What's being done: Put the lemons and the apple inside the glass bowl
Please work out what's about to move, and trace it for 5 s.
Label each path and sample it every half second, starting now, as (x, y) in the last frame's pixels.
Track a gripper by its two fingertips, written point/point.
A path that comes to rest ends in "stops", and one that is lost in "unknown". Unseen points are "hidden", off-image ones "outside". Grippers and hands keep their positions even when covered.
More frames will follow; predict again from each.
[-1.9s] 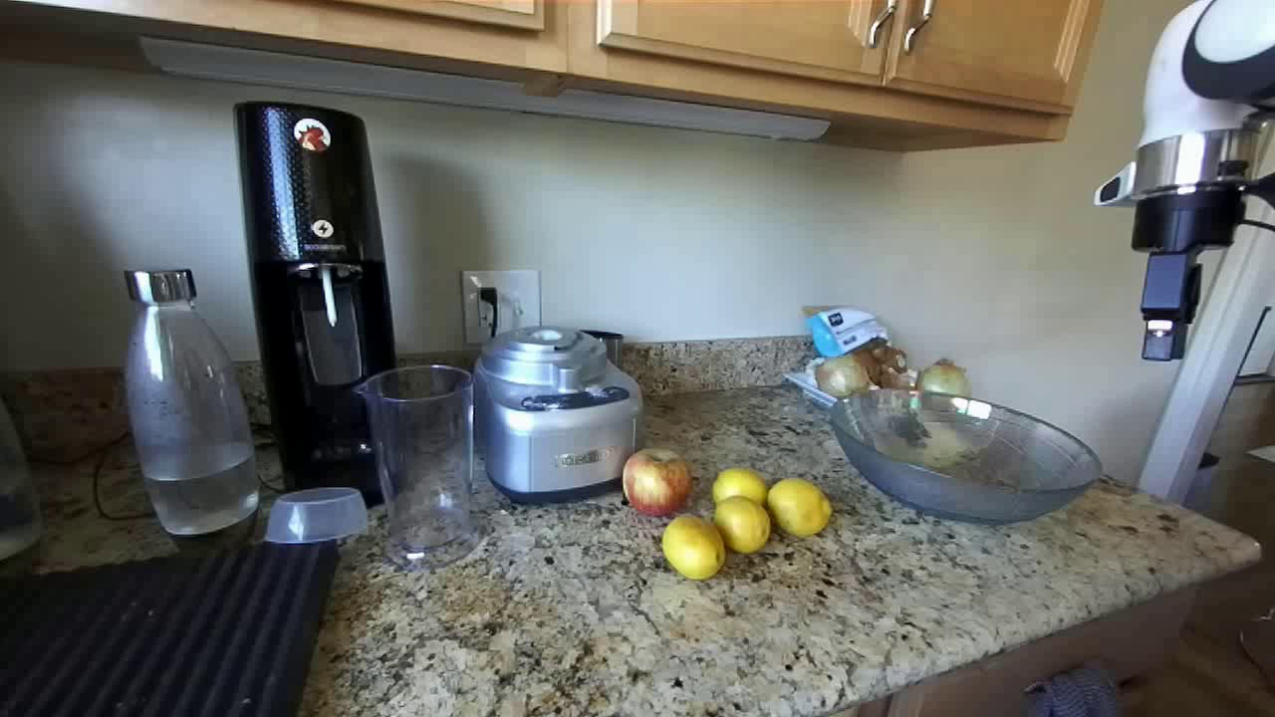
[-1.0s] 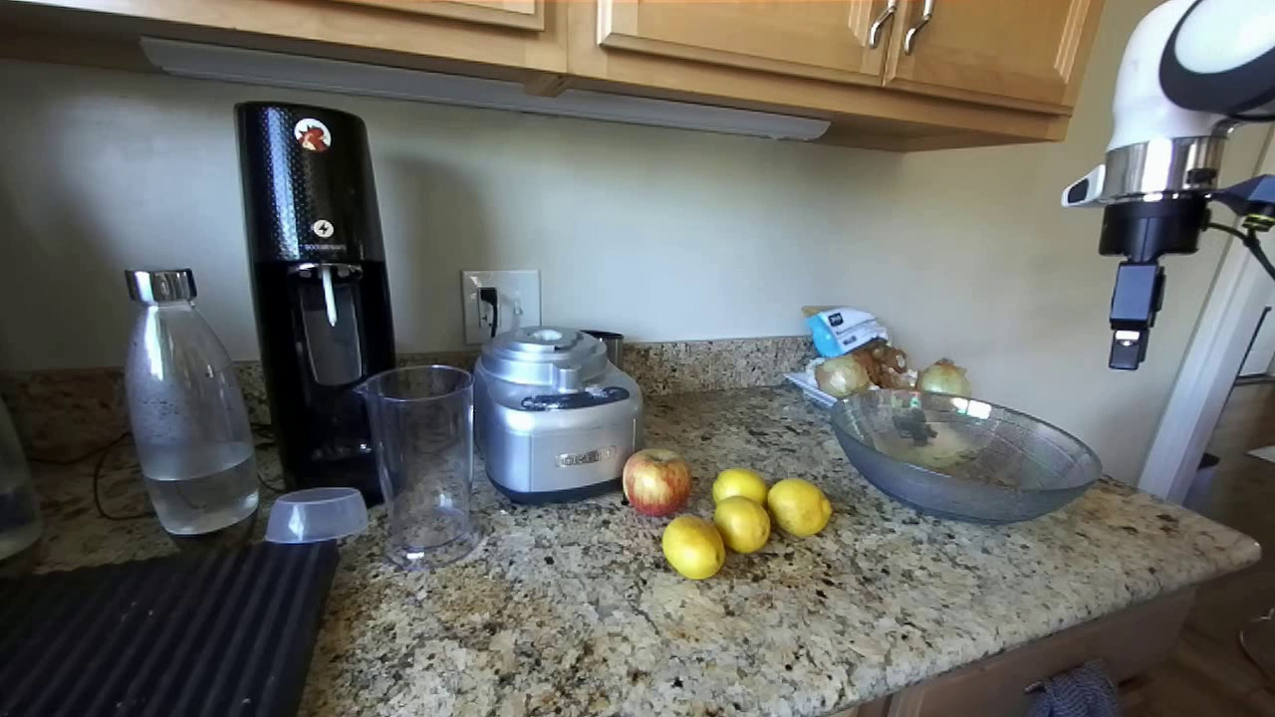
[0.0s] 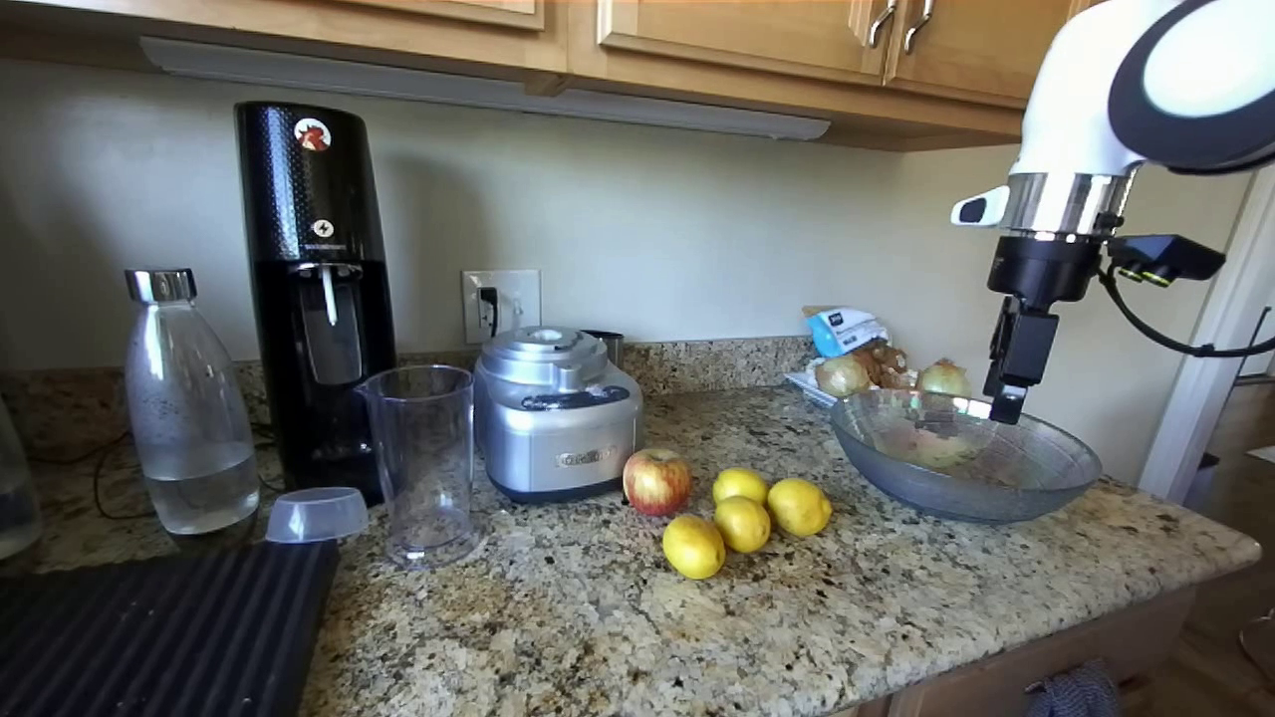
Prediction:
yellow lemon: (799, 506) (799, 506) (799, 506) (799, 506) (799, 506) (799, 506) (799, 506) (799, 505) (801, 503) (809, 492) (837, 442)
gripper: (994, 395)/(1001, 419) (993, 395)/(1001, 419) (952, 410)/(973, 444) (872, 431)/(905, 479) (816, 447)/(852, 501) (802, 451)/(835, 502) (796, 466)/(825, 515) (789, 476)/(815, 524) (793, 491)/(809, 522) (800, 488)/(813, 516) (831, 434)/(842, 458)

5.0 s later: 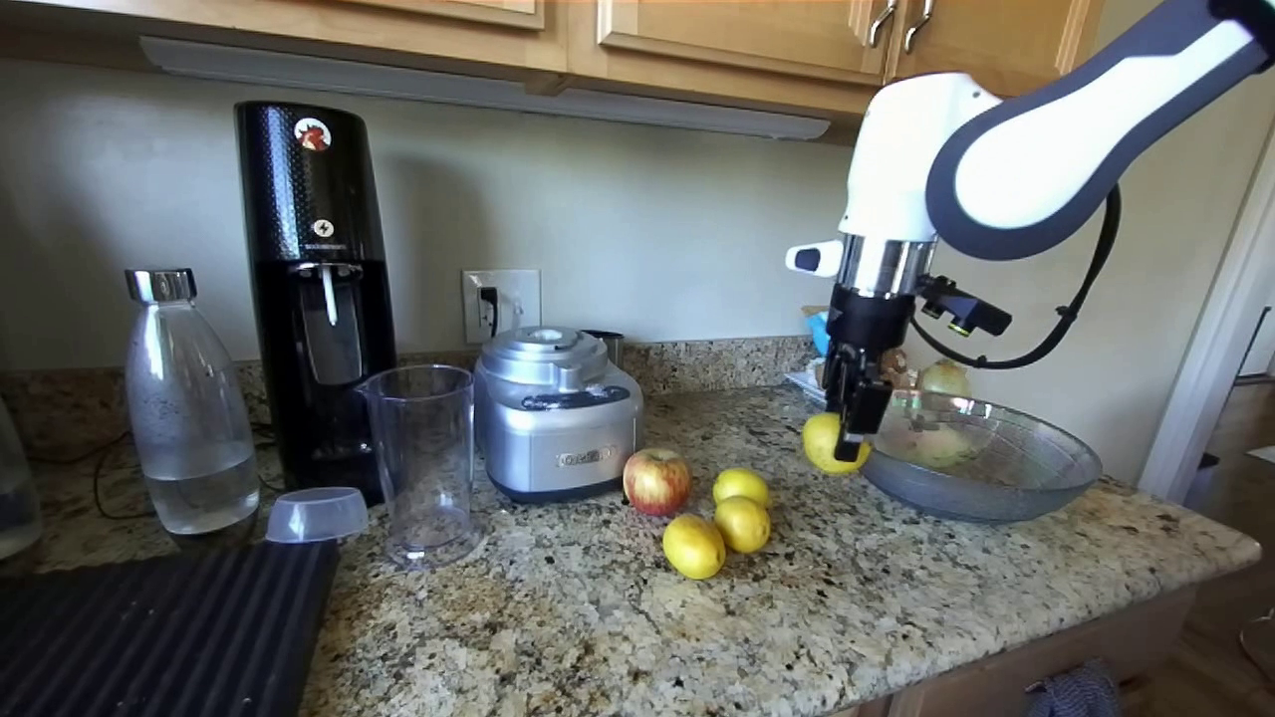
yellow lemon: (837, 442) (892, 372) (938, 364) (937, 421) (932, 452) (927, 466) stops
gripper: (831, 434)/(842, 458) (887, 361)/(897, 382) (941, 358)/(942, 379) (946, 416)/(941, 436) (942, 449)/(935, 470) (937, 419)/(926, 451) (902, 361)/(898, 394) (850, 378)/(863, 419) (797, 423)/(824, 467) (757, 443)/(792, 486) (744, 448)/(782, 490)

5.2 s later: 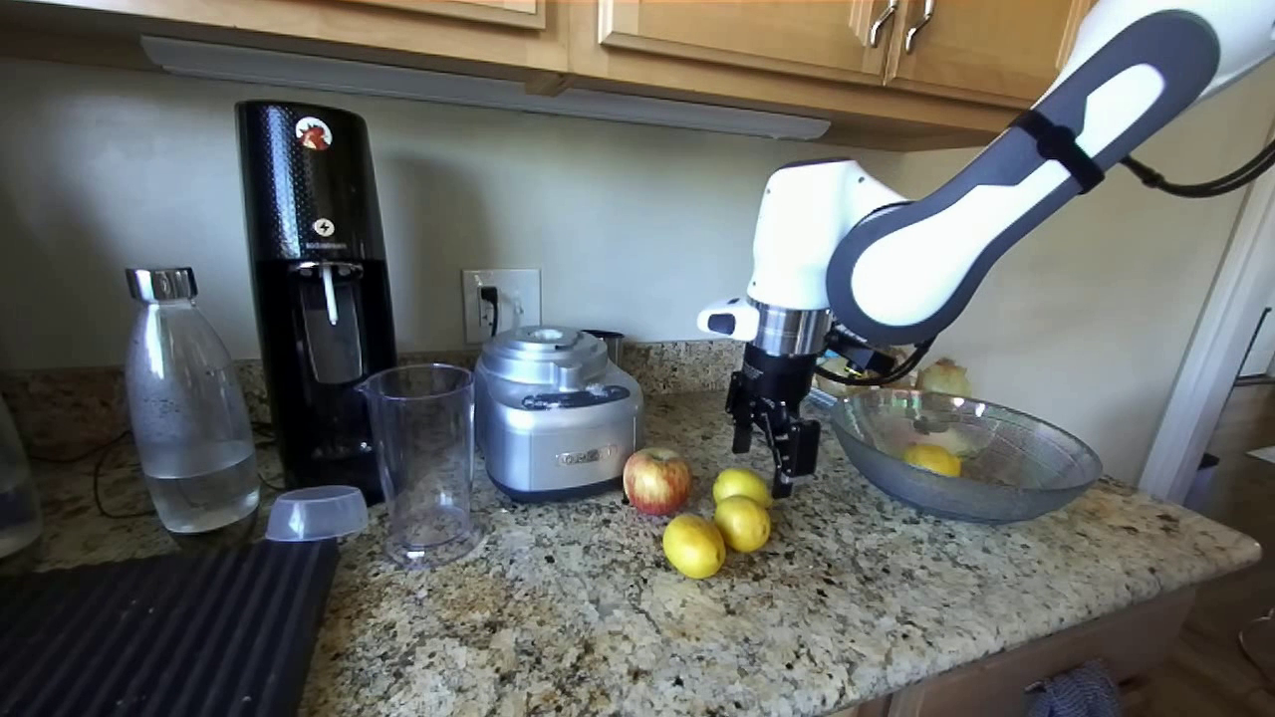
yellow lemon: (739, 492) (739, 492) (740, 484) (766, 463) (815, 414) (871, 375) (928, 398) (941, 439) (940, 467) (938, 477) (938, 478)
gripper: (741, 454)/(778, 495) (727, 464)/(761, 503) (733, 480)/(754, 505) (762, 458)/(781, 480) (808, 407)/(824, 427) (874, 369)/(885, 389) (941, 396)/(942, 415) (951, 446)/(948, 466) (951, 444)/(945, 471) (936, 390)/(928, 418) (891, 387)/(883, 416)

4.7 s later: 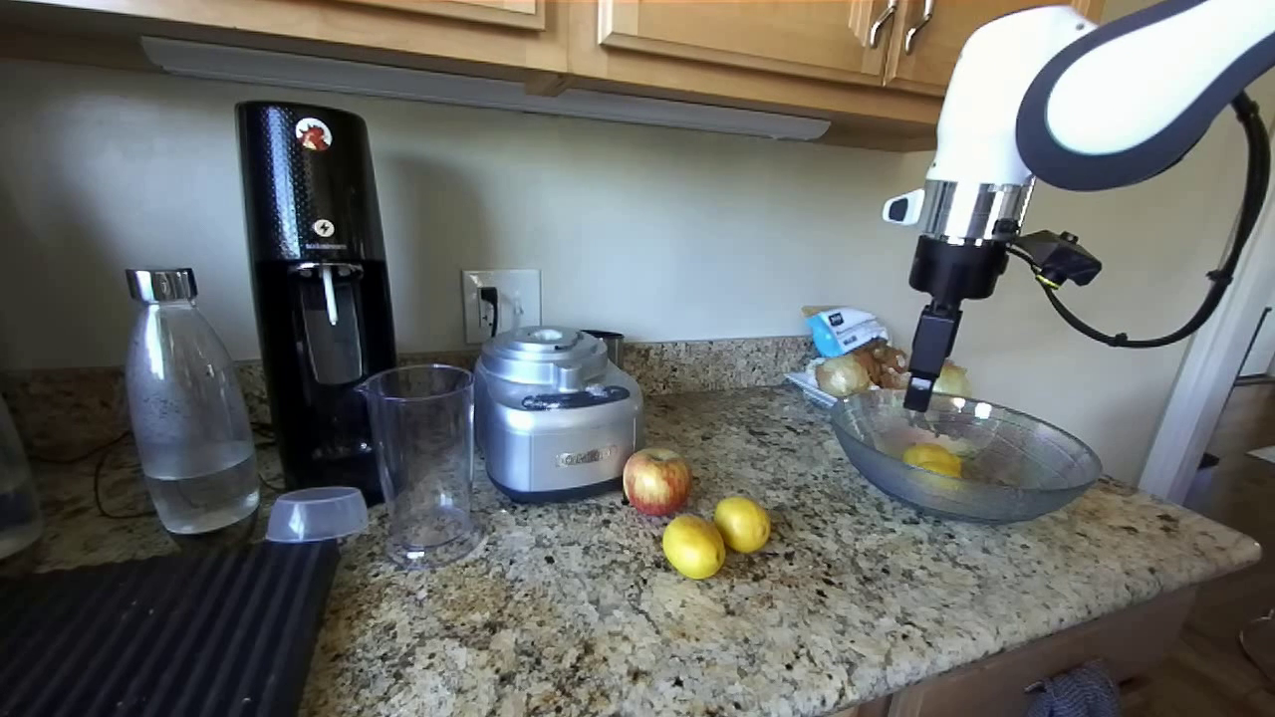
yellow lemon: (741, 524) (741, 524) (741, 524) (741, 524) (741, 524) (741, 524) (742, 520) (743, 512) (790, 471) (841, 428) (889, 394)
gripper: (923, 380)/(914, 407) (870, 398)/(862, 429) (838, 416)/(828, 447) (818, 450)/(795, 477) (783, 488)/(754, 513) (763, 499)/(734, 524) (753, 512)/(728, 534) (746, 512)/(728, 526) (755, 454)/(738, 466) (819, 393)/(800, 402) (898, 395)/(872, 403)

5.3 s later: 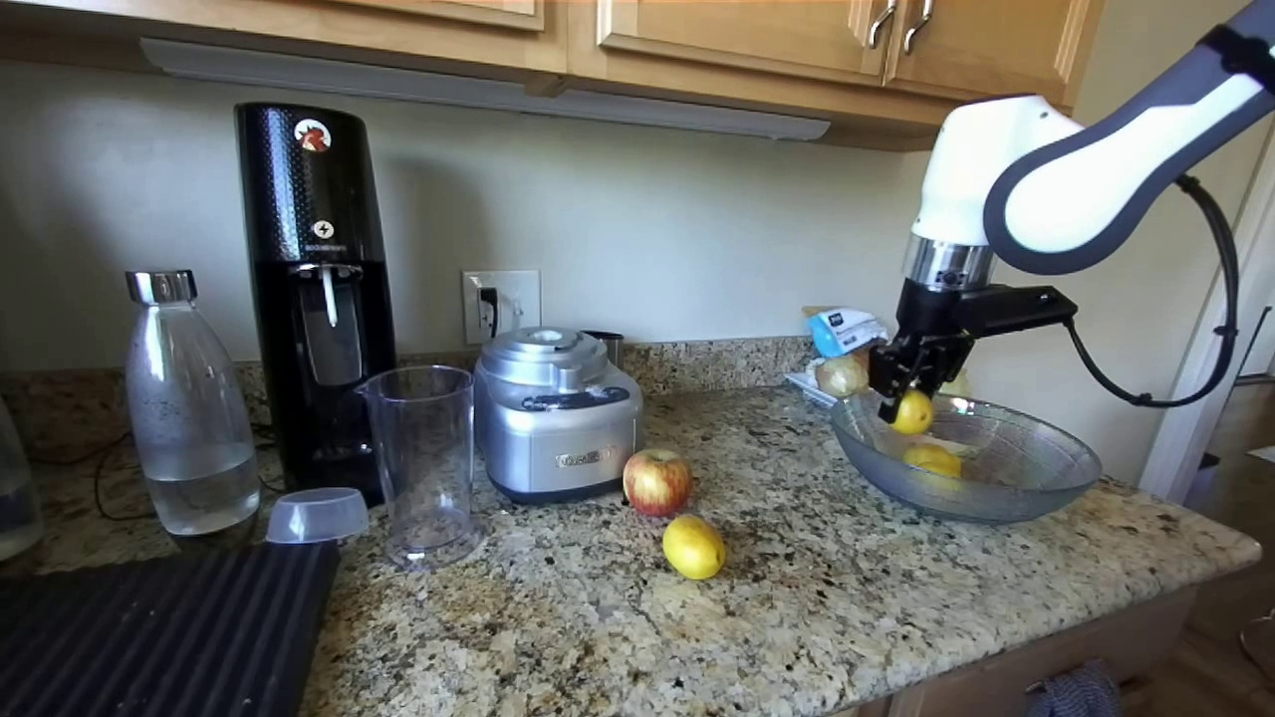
yellow lemon: (908, 410) (904, 447) (896, 456) stops
yellow lemon: (693, 546) (693, 546) (693, 546) (693, 546) (693, 546) (693, 546) (693, 546) (692, 546) (721, 480) (785, 415) (866, 386)
gripper: (916, 410)/(888, 417) (912, 448)/(882, 453) (901, 414)/(848, 423) (859, 395)/(806, 405) (788, 456)/(733, 468) (727, 514)/(670, 529) (705, 541)/(649, 557) (694, 547)/(660, 558) (710, 488)/(679, 497) (789, 396)/(761, 401) (870, 381)/(841, 387)

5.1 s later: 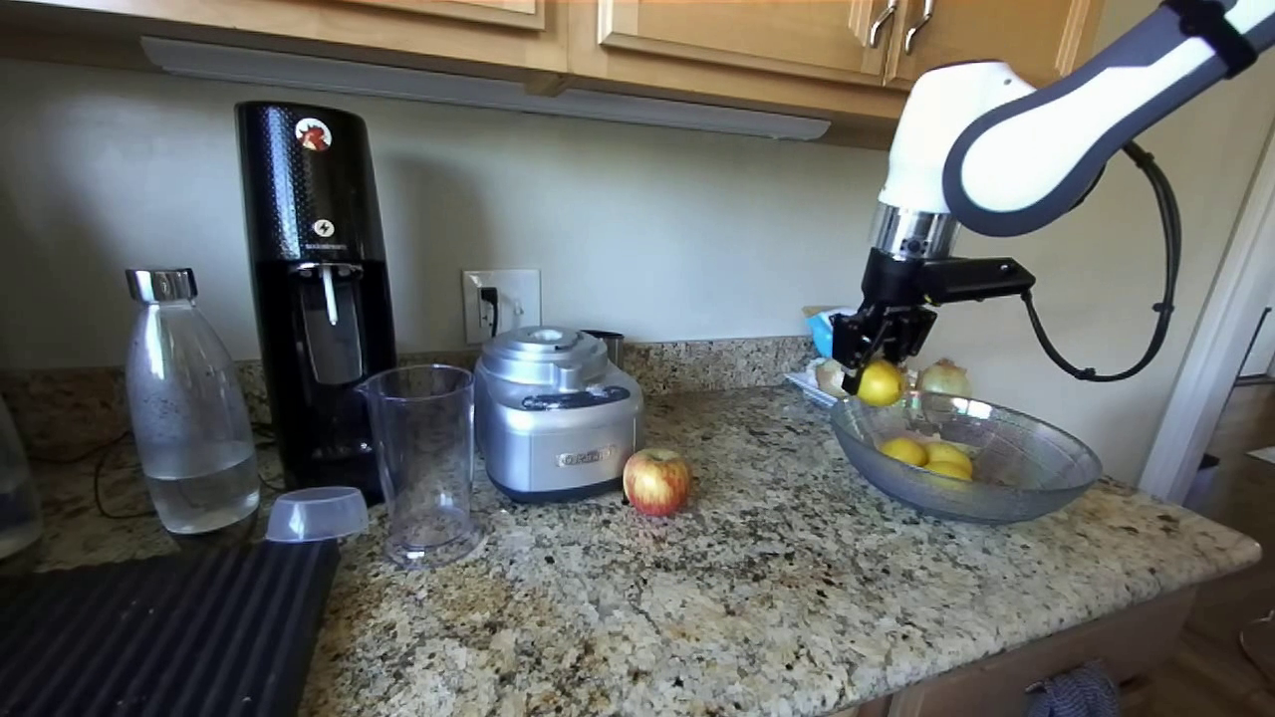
yellow lemon: (877, 382) (886, 410) (895, 438) (902, 460) stops
gripper: (878, 384)/(849, 390) (914, 429)/(882, 435) (918, 439)/(875, 446) (902, 390)/(845, 397) (863, 354)/(808, 361) (794, 397)/(742, 406) (734, 448)/(693, 465) (699, 452)/(669, 478) (682, 449)/(662, 485) (669, 452)/(653, 490) (667, 468)/(652, 505)

